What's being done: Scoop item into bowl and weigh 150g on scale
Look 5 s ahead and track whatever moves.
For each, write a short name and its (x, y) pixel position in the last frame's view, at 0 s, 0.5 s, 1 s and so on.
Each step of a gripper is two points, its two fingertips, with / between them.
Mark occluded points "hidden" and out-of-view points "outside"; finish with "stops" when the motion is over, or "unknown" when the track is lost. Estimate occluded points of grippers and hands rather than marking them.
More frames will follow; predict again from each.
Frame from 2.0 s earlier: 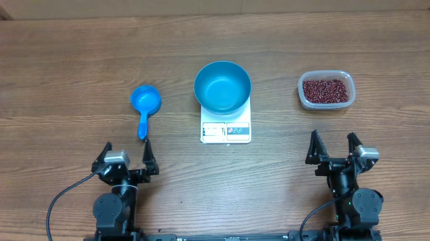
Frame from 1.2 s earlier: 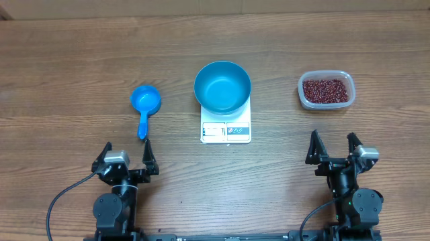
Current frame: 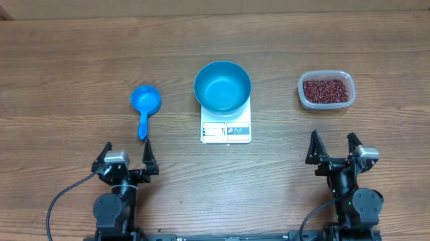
blue measuring scoop: (145, 106) (145, 106) (145, 106) (145, 106) (145, 106) (145, 106) (145, 106) (145, 107) (140, 110) (140, 108) (132, 64)
robot's left gripper: (112, 143)/(147, 140) (113, 143)/(148, 141) (101, 137)/(141, 135) (103, 109)/(142, 106) (99, 101)/(134, 96) (106, 104)/(139, 100) (113, 105)/(143, 102) (117, 112)/(146, 109) (131, 107)/(132, 107) (131, 104)/(131, 104) (117, 64)/(118, 63)

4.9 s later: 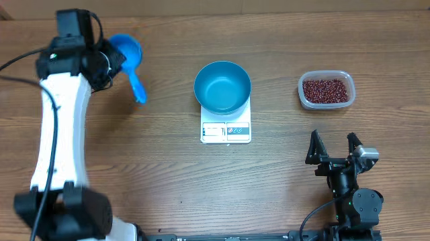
blue measuring scoop: (128, 60) (150, 77) (194, 84) (210, 88) (211, 88) (211, 88) (210, 87) (208, 80) (209, 77) (214, 78) (217, 78)
robot's left gripper: (117, 66)/(117, 66) (141, 91)/(142, 91) (186, 95)/(186, 95) (200, 101)/(200, 100) (199, 100)/(199, 100) (199, 100)/(199, 100) (199, 100)/(199, 100) (196, 94)/(196, 94) (200, 93)/(200, 92) (207, 95)/(207, 95) (215, 96)/(215, 96)
robot's right gripper: (316, 132)/(350, 134) (316, 132)/(350, 134) (316, 132)/(349, 134) (317, 132)/(351, 133) (317, 129)/(350, 126) (319, 125)/(348, 123) (292, 94)/(315, 94) (272, 83)/(277, 89) (241, 85)/(249, 92) (233, 84)/(239, 88) (236, 83)/(239, 85)

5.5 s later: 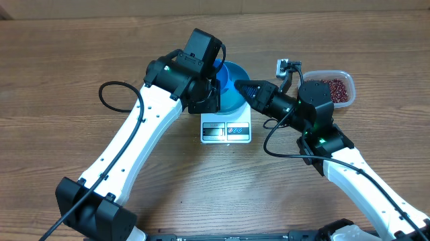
blue measuring scoop: (220, 78) (224, 76) (236, 72) hidden hidden hidden hidden hidden hidden hidden hidden
robot's left gripper: (215, 95)/(215, 95) (216, 112)/(216, 76) (182, 90)/(195, 54) (155, 79)/(183, 55) (157, 77)/(180, 60) (187, 74)/(187, 74) (224, 96)/(224, 96) (251, 117)/(251, 117) (245, 122)/(245, 122) (242, 134)/(242, 134) (239, 133)/(239, 133)
robot's right gripper: (238, 84)/(238, 84) (239, 84)/(239, 84) (257, 74)/(257, 74) (273, 64)/(273, 64) (324, 61)/(324, 61) (355, 77)/(355, 77) stops

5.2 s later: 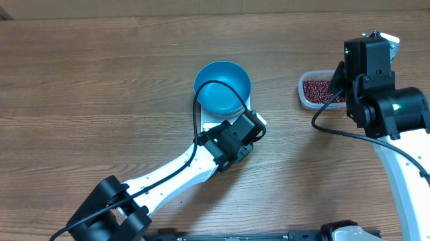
robot's left gripper: (235, 135)/(235, 135) (231, 134)/(231, 134) (230, 130)/(230, 130) stops

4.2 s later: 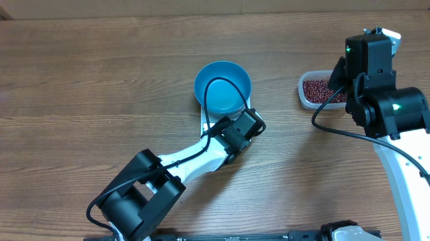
robot's left gripper: (230, 128)/(230, 129) (230, 129)/(230, 129) (228, 133)/(228, 133) (229, 123)/(240, 135) (206, 109)/(238, 129) (187, 110)/(219, 128) stops
robot's right gripper: (355, 70)/(355, 70) (355, 70)/(355, 70) (355, 70)/(355, 70) (355, 70)/(355, 70) (355, 70)/(355, 70) (355, 68)/(355, 68) (354, 68)/(354, 68) (349, 67)/(349, 67) (359, 67)/(359, 67) (356, 68)/(356, 68) (342, 74)/(342, 74)

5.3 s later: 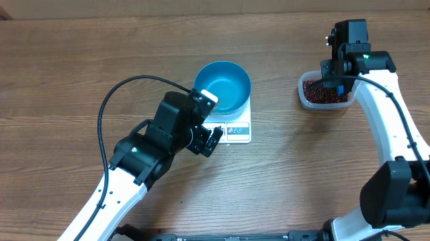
blue measuring scoop: (341, 83) (339, 86) (336, 87) (334, 88) (330, 88) stops
robot's right gripper: (340, 74)/(340, 74) (339, 78)/(339, 78) (338, 84)/(338, 84) (335, 87)/(335, 87) (331, 90)/(331, 90) (326, 97)/(326, 97) (319, 97)/(319, 97) (320, 97)/(320, 97) (321, 96)/(321, 96) (320, 96)/(320, 96) (328, 96)/(328, 96)

